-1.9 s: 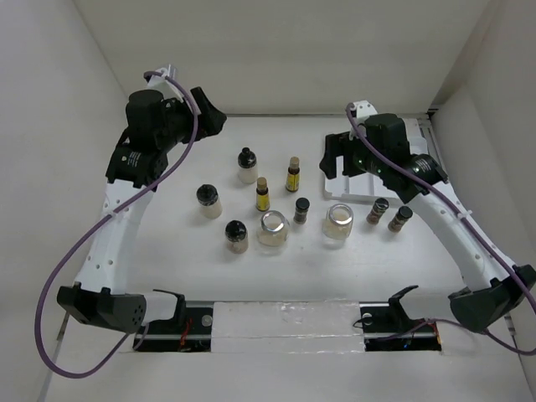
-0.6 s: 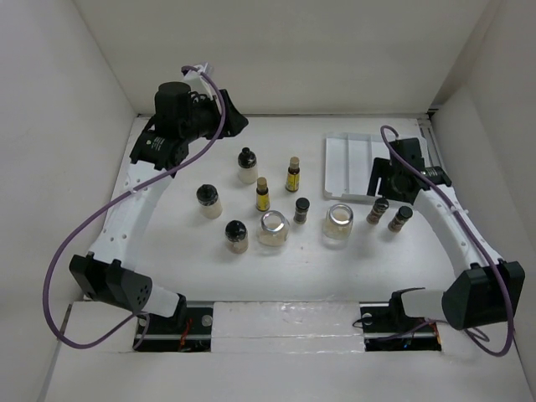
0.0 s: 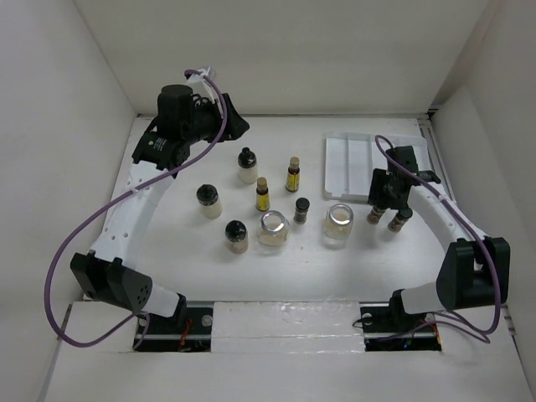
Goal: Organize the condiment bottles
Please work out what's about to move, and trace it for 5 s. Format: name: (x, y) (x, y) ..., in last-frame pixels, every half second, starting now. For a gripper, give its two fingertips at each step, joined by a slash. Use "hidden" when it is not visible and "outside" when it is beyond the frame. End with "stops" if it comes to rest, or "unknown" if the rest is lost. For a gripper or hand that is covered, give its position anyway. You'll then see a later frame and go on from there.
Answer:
small black-capped brown spice jar: (377, 211) (373, 181) (349, 154) (339, 139) (339, 137) (339, 138) (339, 138) (339, 138) (339, 138) hidden (339, 138)
small black-capped brown spice jar: (400, 219) (400, 219) (400, 219) (400, 219) (400, 219) (400, 219) (400, 217) (398, 212) (395, 206) (350, 161) (340, 153)
robot's left gripper: (232, 126)/(248, 125) (234, 127)/(250, 126) (237, 130)/(250, 128) (235, 130)/(249, 129) (235, 130)/(249, 129) (235, 130)/(250, 129) (250, 139)/(264, 139) (250, 149)/(264, 150) stops
robot's right gripper: (373, 203)/(392, 207) (370, 174)/(384, 176) (340, 136)/(353, 138) (334, 129)/(346, 130) (337, 133)/(350, 135) (339, 118)/(361, 121) (419, 174)/(442, 190) (398, 199)/(418, 211) (393, 202)/(406, 208) (339, 136)/(352, 139) (337, 147)/(349, 149)

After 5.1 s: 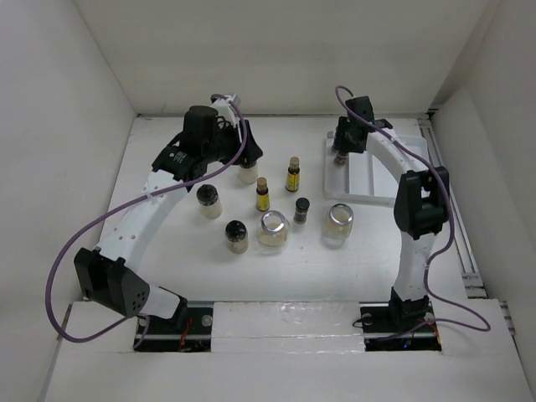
small black-capped dark spice jar: (301, 210) (301, 210) (301, 210) (301, 210) (305, 203) (320, 178) (338, 171) stops
yellow-labelled sauce bottle: (293, 174) (293, 174) (293, 174) (293, 174) hidden (293, 174) (293, 174) (293, 174) (293, 174) (296, 169) (302, 157)
robot's left gripper: (247, 151)/(262, 152) (248, 153)/(263, 153) (247, 147)/(262, 148) (242, 132)/(258, 133) (241, 136)/(257, 137) (242, 136)/(258, 137) (246, 138)/(261, 139) (246, 139)/(261, 139) (227, 128)/(244, 126) (223, 136)/(239, 133) (226, 137)/(242, 133)
robot's right gripper: (338, 148)/(350, 150) (332, 146)/(350, 149) (336, 150)/(346, 150) (290, 208)/(313, 198) (295, 208)/(308, 204) (333, 160)/(347, 159) (337, 169)/(349, 169) (329, 168)/(352, 166) (293, 152)/(314, 146) (288, 166)/(300, 162) (301, 144)/(310, 142)

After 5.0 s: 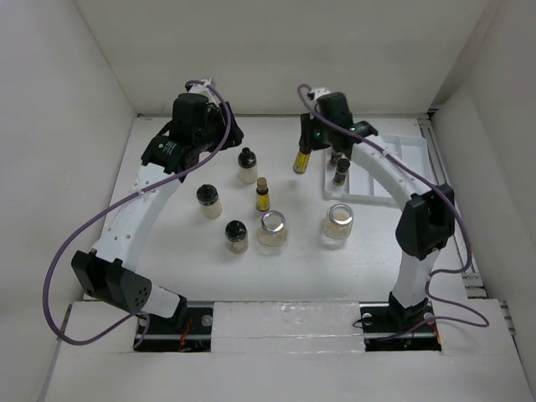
yellow-labelled sauce bottle: (302, 157) (364, 116) (365, 133) (362, 135) stops
yellow-labelled sauce bottle: (262, 194) (262, 194) (262, 194) (262, 194) (262, 194) (264, 194) (266, 194) (289, 181) (368, 145) (367, 151) (360, 153)
robot's left gripper: (226, 137)/(242, 133) (226, 142)/(242, 139) (228, 142)/(244, 139) (228, 142)/(244, 139) (224, 141)/(241, 137) (207, 131)/(224, 123) (203, 139)/(220, 132) (205, 139)/(222, 132) (217, 143)/(234, 137) (223, 144)/(239, 138) (223, 148)/(239, 143)
robot's right gripper: (301, 144)/(310, 142) (378, 95)/(388, 97) (370, 125)/(379, 127) (363, 126)/(372, 127) (358, 113)/(362, 113) (249, 179)/(268, 165) (253, 186)/(261, 180) (276, 155)/(283, 152) (370, 124)/(379, 124) (366, 138)/(374, 138) (351, 136)/(375, 137)

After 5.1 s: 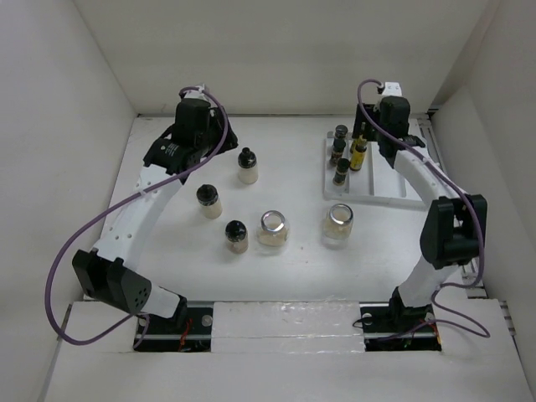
white bottle with black spout cap: (247, 166) (247, 165) (248, 165) (286, 155) (383, 132) (421, 137) (418, 145) stops
robot's left gripper: (218, 142)/(235, 137) (199, 132)/(217, 126) (192, 136)/(210, 130) (186, 136)/(205, 129) (203, 132)/(221, 126) (211, 139)/(229, 133) (212, 145)/(229, 139) (211, 145)/(230, 138) (188, 146)/(207, 134) (164, 173)/(186, 153) (165, 171)/(187, 152)
robot's right gripper: (354, 126)/(377, 127) (245, 150)/(266, 136) (240, 162)/(260, 149) (246, 159)/(260, 151) (398, 87)/(418, 90) (420, 135)/(436, 141) (418, 132)/(434, 138) (414, 117)/(438, 125) (269, 139)/(282, 129) (234, 237)/(246, 212) (227, 247)/(239, 222)

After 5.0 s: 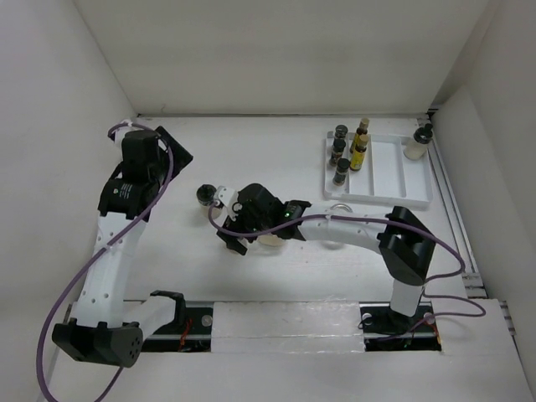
black-lidded shaker of tan powder: (236, 237) (233, 231) (317, 155) (376, 128) (400, 144) (419, 158) stops
black-lidded shaker of white powder: (209, 202) (209, 202) (209, 202) (209, 202) (209, 202) (209, 202) (209, 202) (209, 202) (209, 202) (213, 201) (293, 182)
robot's left gripper: (165, 171)/(187, 152) (167, 179)/(189, 161) (181, 172)/(202, 157) (197, 149)/(222, 140) (218, 150)/(245, 146) (213, 148)/(241, 144) (208, 145)/(231, 139) (168, 132)/(196, 114) (151, 146)/(181, 125) (153, 148)/(183, 128) (174, 141)/(206, 126)
robot's right gripper: (227, 247)/(239, 222) (224, 236)/(234, 220) (287, 127)/(306, 116) (412, 123)/(433, 128) (419, 140)/(437, 147) (418, 146)/(435, 153) (415, 118)/(431, 123) (237, 190)/(254, 172) (202, 207)/(217, 187) (201, 200)/(213, 186) (259, 137)/(276, 127)

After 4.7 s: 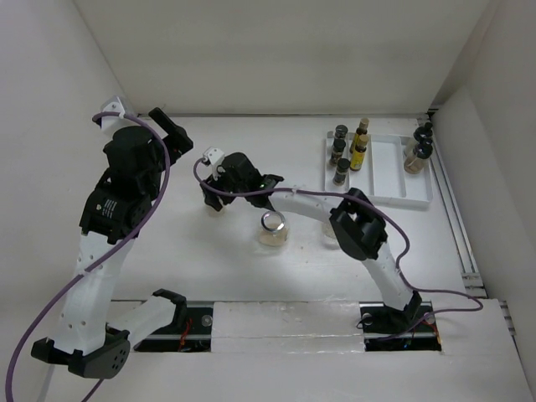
black-lidded shaker of white powder: (214, 200) (337, 172) (421, 162) (422, 178) stops
round glass jar with metal rim: (338, 224) (338, 224) (338, 224) (338, 224) (338, 224) (338, 224) (338, 224) (340, 222) (343, 218) (367, 183) (388, 150)
robot's left gripper: (153, 148)/(183, 128) (204, 141)/(236, 132) (247, 143)/(279, 142) (250, 161)/(280, 161) (251, 162)/(280, 162) (262, 154)/(274, 154) (257, 157)/(282, 158) stops
robot's right gripper: (206, 200)/(219, 186) (359, 106)/(383, 105) (423, 155)/(443, 164) (419, 167)/(438, 176) (421, 157)/(447, 170) (352, 172)/(378, 172) (334, 224)/(361, 219) (331, 217)/(359, 213) (333, 210)/(354, 206) (366, 162)/(390, 164) (381, 137)/(402, 141)

